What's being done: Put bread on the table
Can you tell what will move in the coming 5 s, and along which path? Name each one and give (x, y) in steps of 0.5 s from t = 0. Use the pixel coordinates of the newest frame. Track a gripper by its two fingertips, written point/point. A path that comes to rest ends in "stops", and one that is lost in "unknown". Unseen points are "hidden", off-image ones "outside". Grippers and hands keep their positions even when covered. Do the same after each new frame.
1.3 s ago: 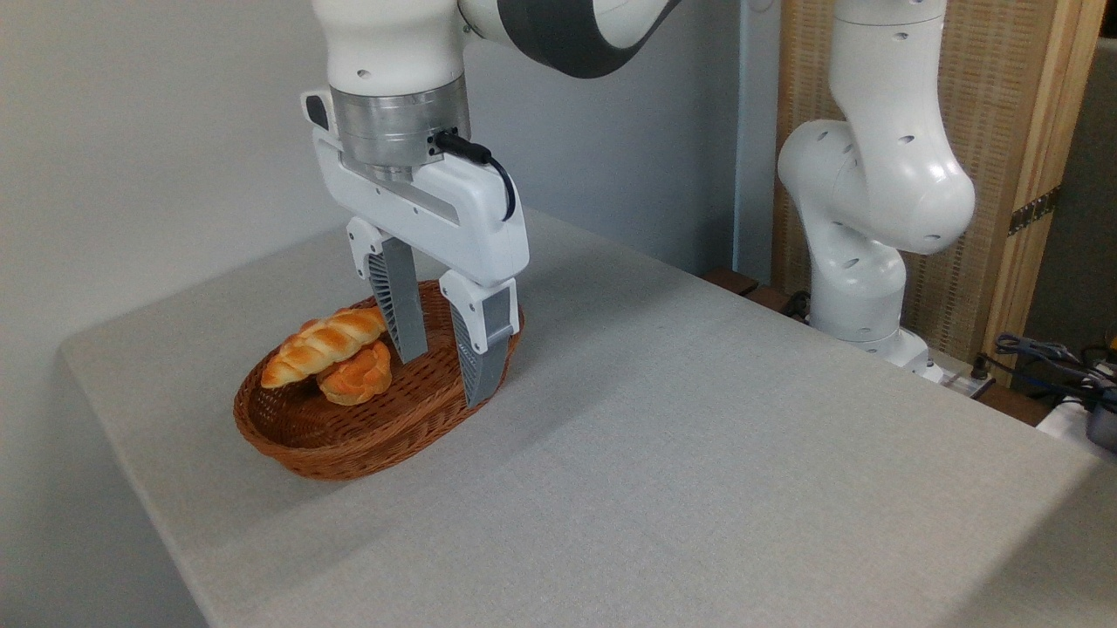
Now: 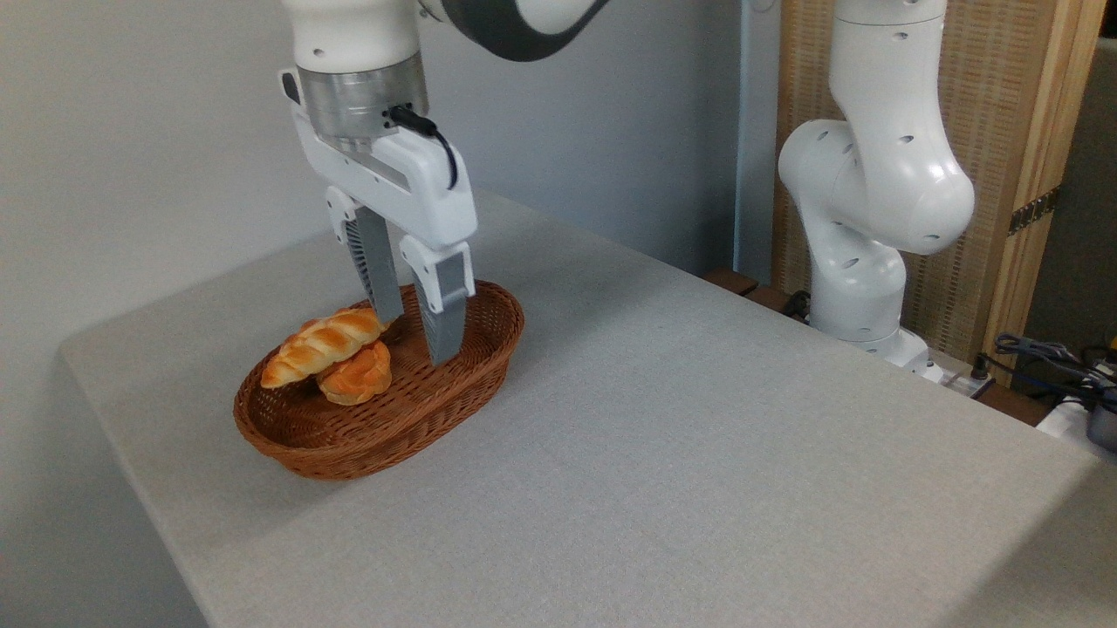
long braided bread loaf: (326, 344) (326, 344) (326, 344) (326, 344) (326, 345) (327, 348) (328, 349) (328, 347) (323, 344) (346, 345) (436, 412)
white gripper with gray fingers: (391, 321)/(443, 359) (355, 302)/(407, 341) (319, 300)/(370, 340) (301, 315)/(348, 357) (308, 322)/(352, 360) (313, 327)/(352, 361) (314, 328)/(351, 361) (319, 333)/(344, 356) (312, 328)/(337, 349) (335, 326)/(363, 347) (421, 389)/(454, 413)

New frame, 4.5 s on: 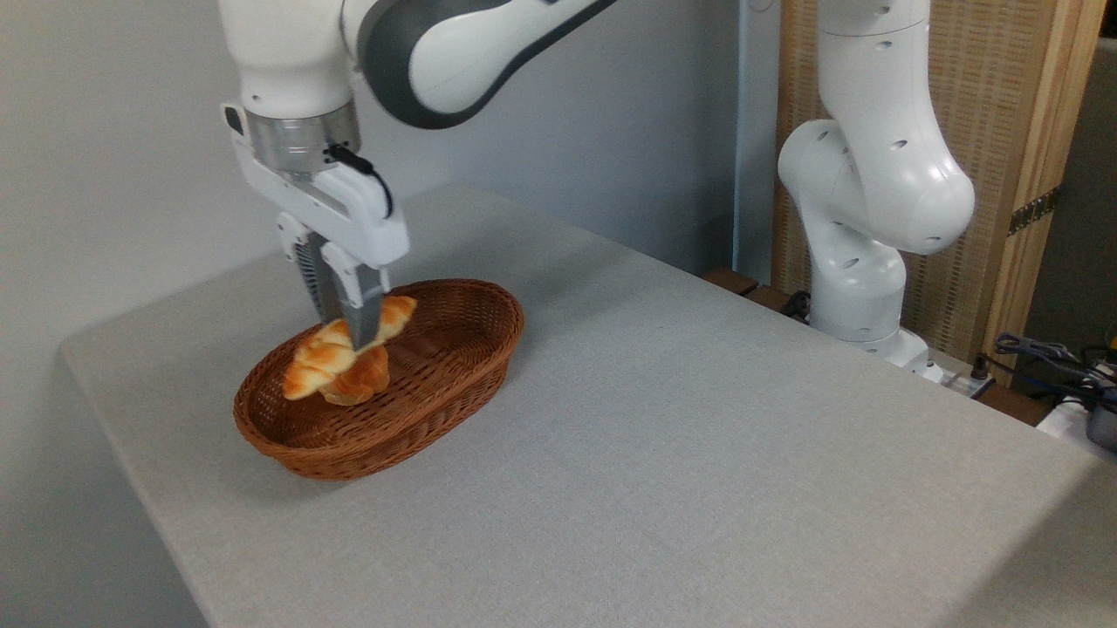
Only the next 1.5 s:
long braided bread loaf: (346, 345) (436, 412) (483, 436) (517, 511)
white gripper with gray fingers: (335, 326)/(363, 347) (421, 389)/(454, 413) (466, 417)/(497, 447) (461, 403)/(506, 454)

